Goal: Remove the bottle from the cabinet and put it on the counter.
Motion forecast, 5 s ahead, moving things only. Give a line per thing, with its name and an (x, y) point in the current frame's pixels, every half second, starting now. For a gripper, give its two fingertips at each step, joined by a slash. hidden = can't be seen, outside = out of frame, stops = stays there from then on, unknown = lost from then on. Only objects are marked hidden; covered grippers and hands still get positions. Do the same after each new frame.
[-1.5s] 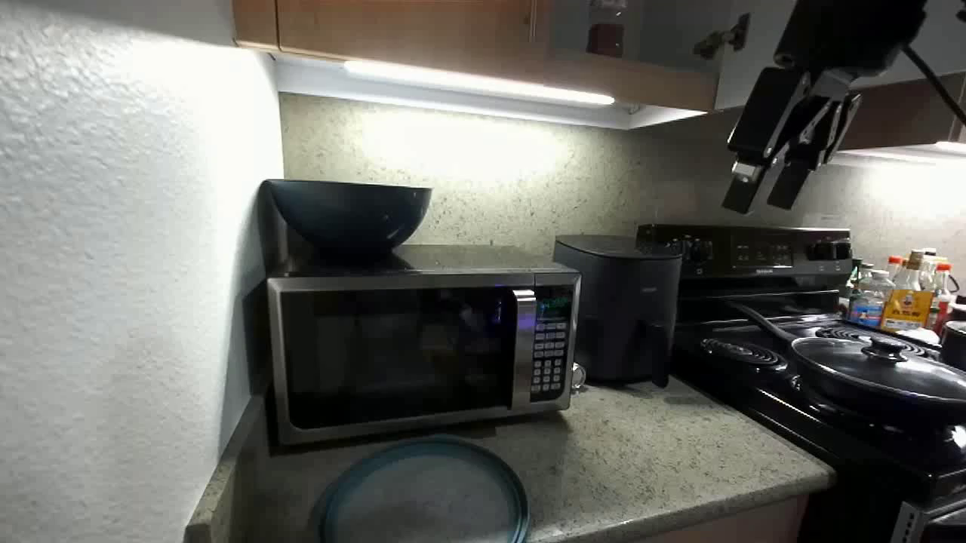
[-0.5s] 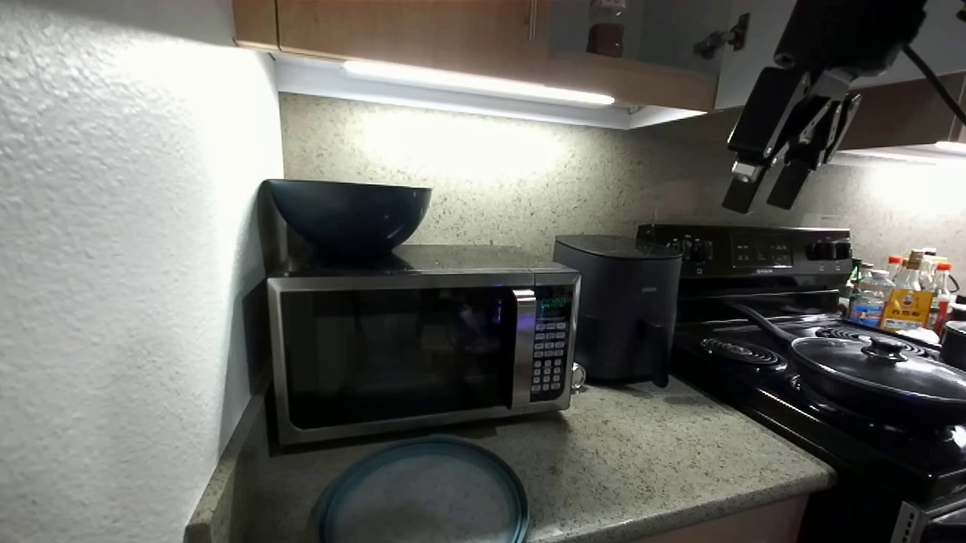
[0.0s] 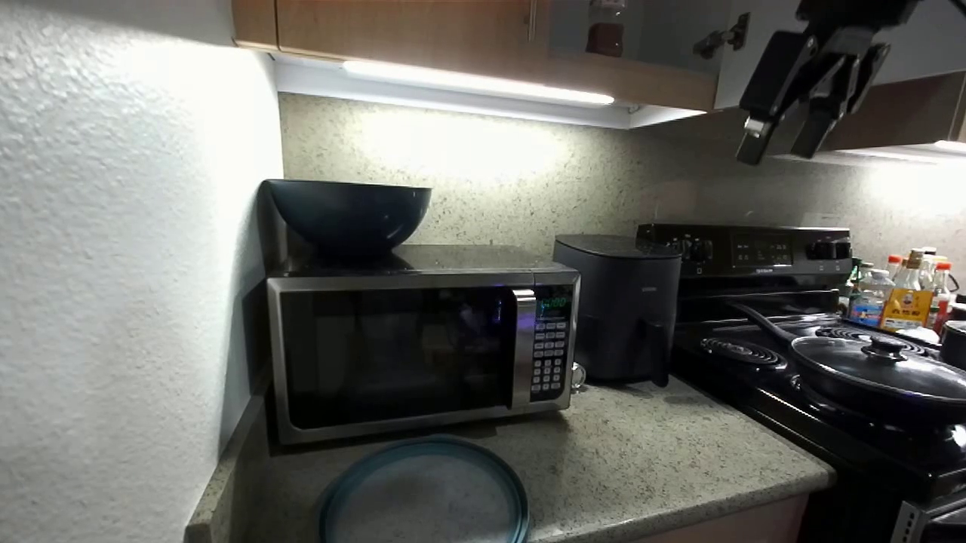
gripper: (801, 156)/(750, 162) outside outside outside outside outside outside outside outside outside outside

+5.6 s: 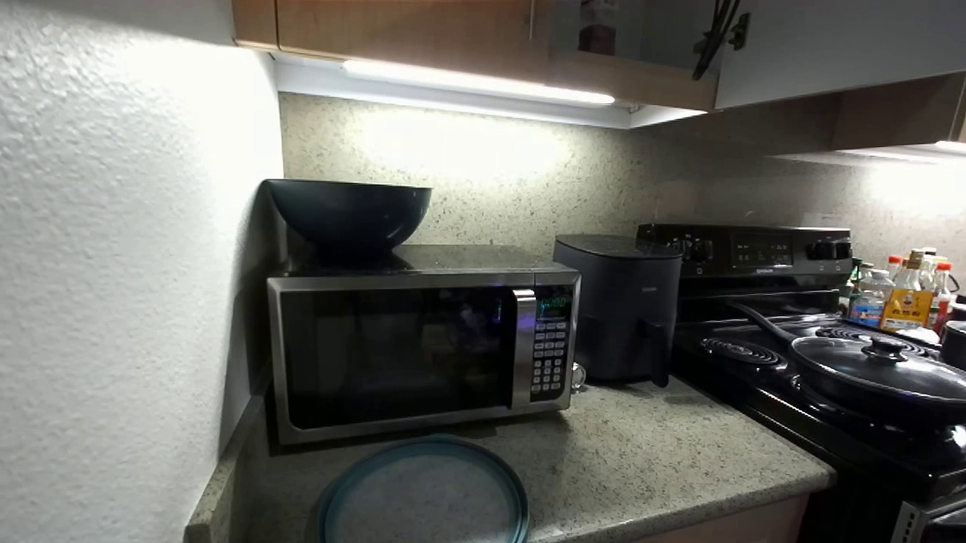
clear plastic bottle with brown liquid: (599, 12) (589, 11) (587, 11) (585, 11) (582, 10) (580, 9) (566, 8) (576, 5) (590, 3) (607, 1) (597, 0)
gripper: outside outside outside outside outside (600, 9)/outside (580, 1)/outside outside outside outside outside

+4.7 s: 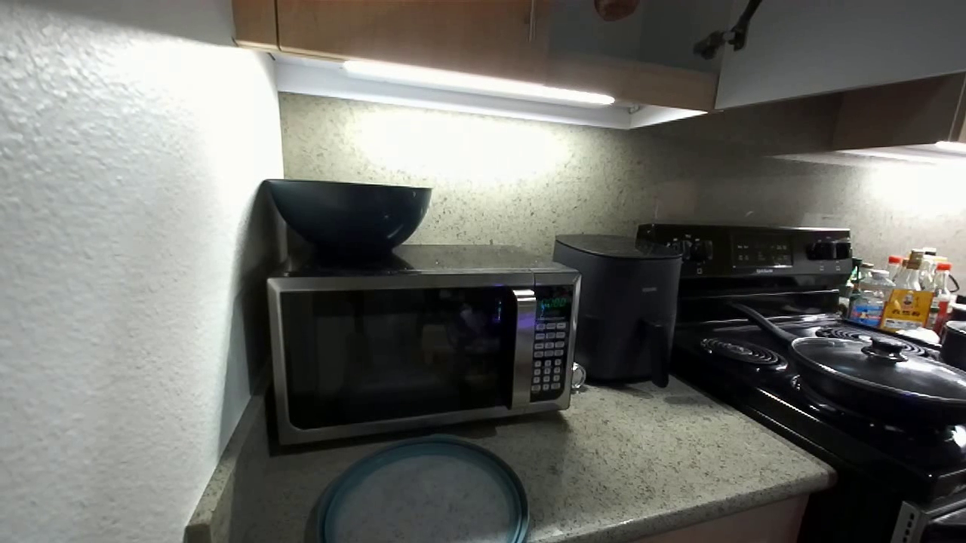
clear plastic bottle with brown liquid: (613, 0) (589, 0) (565, 0) (549, 11) (510, 33) (510, 54) (528, 93) (559, 129) (576, 149) (595, 172) (637, 201)
gripper: outside outside outside outside (530, 16)/(506, 7) (530, 46)/(507, 35) (539, 85)/(515, 75) (600, 124)/(570, 114) (593, 130)/(564, 120) (622, 167)/(591, 158) (684, 196)/(646, 183)

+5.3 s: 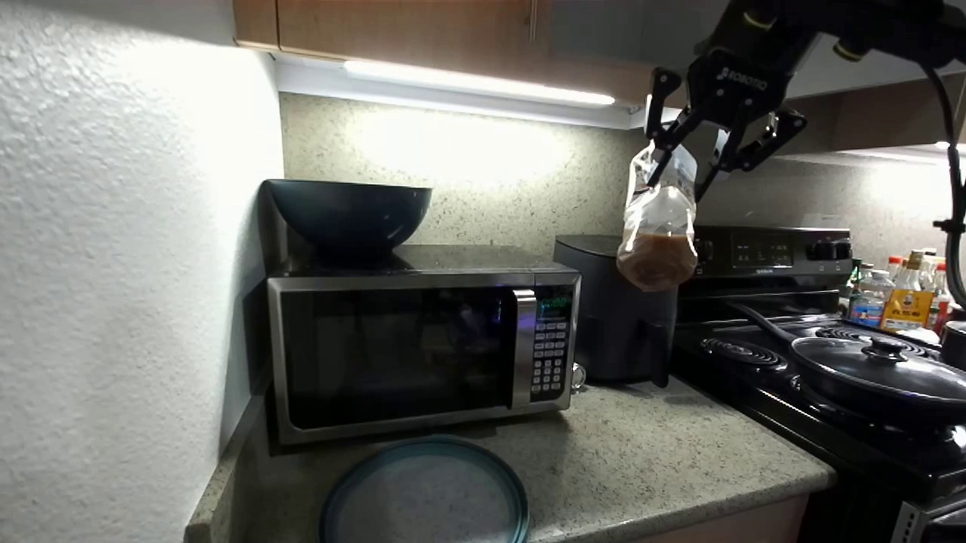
clear plastic bottle with brown liquid: (660, 216) (695, 236) (716, 255) (730, 268) (751, 282) (757, 296) (748, 313) (742, 320) (728, 345) (709, 361) (692, 356)
gripper: (691, 197)/(653, 184) (724, 215)/(686, 209) (741, 241)/(704, 236) (753, 243)/(716, 239) (769, 270)/(735, 267) (776, 274)/(741, 272) (765, 295)/(732, 294) (755, 300)/(724, 300) (740, 333)/(710, 331) (719, 356)/(693, 354) (702, 347)/(678, 343)

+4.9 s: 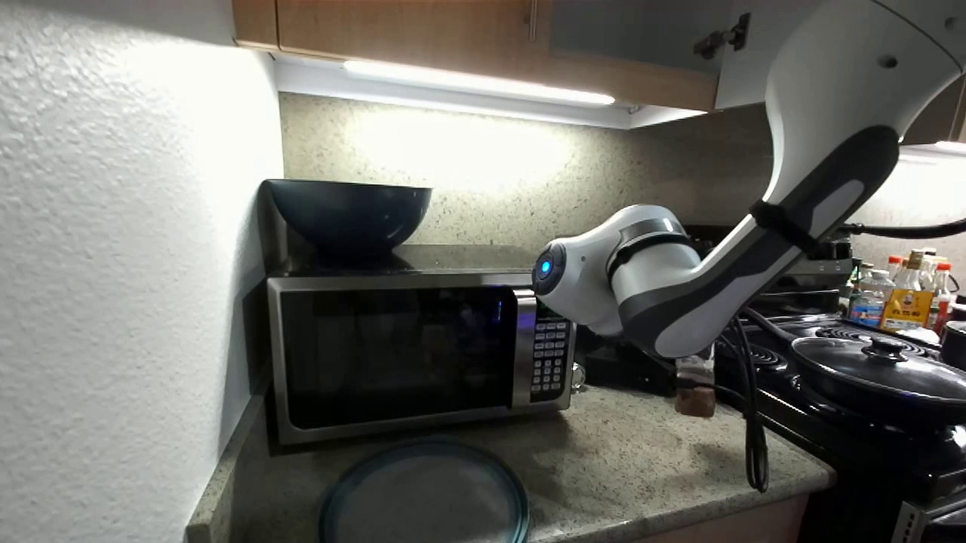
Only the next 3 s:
clear plastic bottle with brown liquid: (694, 359) (680, 348) (675, 365) (678, 373) (681, 382) stops
gripper: (704, 351)/(680, 348) (689, 342)/(666, 338) (683, 360)/(659, 355) (688, 359)/(643, 351) (690, 359)/(644, 353) (692, 332)/(639, 340) (739, 289)/(673, 305)

